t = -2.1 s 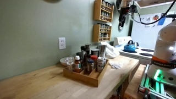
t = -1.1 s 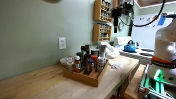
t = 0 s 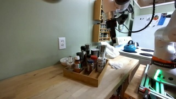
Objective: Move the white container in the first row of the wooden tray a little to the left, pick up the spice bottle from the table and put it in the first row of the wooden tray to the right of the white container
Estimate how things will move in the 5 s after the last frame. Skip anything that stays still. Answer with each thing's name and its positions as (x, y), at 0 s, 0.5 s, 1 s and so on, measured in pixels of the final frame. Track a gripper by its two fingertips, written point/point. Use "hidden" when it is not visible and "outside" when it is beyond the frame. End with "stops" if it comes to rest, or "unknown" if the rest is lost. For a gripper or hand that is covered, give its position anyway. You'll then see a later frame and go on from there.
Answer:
gripper: (113, 43)/(115, 43) (107, 50)/(108, 51) (107, 50)/(108, 51) (105, 50)/(106, 51) (102, 53)/(103, 55) (102, 55)/(102, 58) (100, 56)/(101, 59) (101, 58)/(101, 61) (101, 59)/(101, 61) (101, 58)/(101, 60) (100, 57)/(101, 59)

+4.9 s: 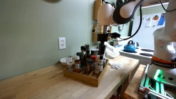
white labeled container: (100, 64) (99, 64) (99, 65) (98, 66) stops
gripper: (100, 57)/(101, 59) (100, 57)/(101, 59) (100, 58)/(101, 61) (100, 61)/(101, 63) (100, 61)/(101, 64) (97, 53)/(98, 58) (99, 41)/(98, 43) (100, 39)/(98, 41) (102, 38)/(97, 39) (105, 43)/(98, 44) (108, 48)/(100, 48)

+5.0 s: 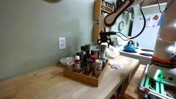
gripper: (108, 48)/(100, 48) (107, 52)/(99, 51) (105, 53)/(98, 52) (105, 54)/(98, 53) (105, 54)/(99, 54) (105, 55)/(100, 54) (106, 54)/(99, 53) (106, 55)/(100, 55) (105, 56)/(101, 55) (104, 50)/(100, 50) (104, 41)/(100, 41)

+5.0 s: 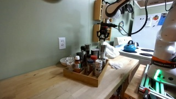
clear spice bottle with black cap: (101, 43) (101, 34) (103, 31) (104, 36) (103, 43) (102, 49) (102, 52) (102, 55) (102, 55) (103, 58) (102, 59)
gripper: (104, 41)/(100, 41) (104, 32)/(100, 32) (105, 31)/(101, 29) (107, 35)/(104, 33) (105, 42)/(102, 41) (103, 47)/(101, 47) (103, 50)/(101, 50) (103, 52)/(101, 52) (103, 52)/(101, 52) (104, 54)/(102, 55) (103, 56)/(101, 57)

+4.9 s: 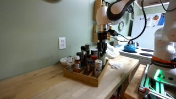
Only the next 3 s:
clear spice bottle with black cap: (102, 59) (102, 61) (102, 63) stops
gripper: (104, 56)/(102, 56) (103, 57)/(101, 58) (103, 58)/(101, 60) (103, 60)/(100, 61) (102, 59)/(100, 61) (101, 56)/(97, 58) (101, 50)/(97, 52)

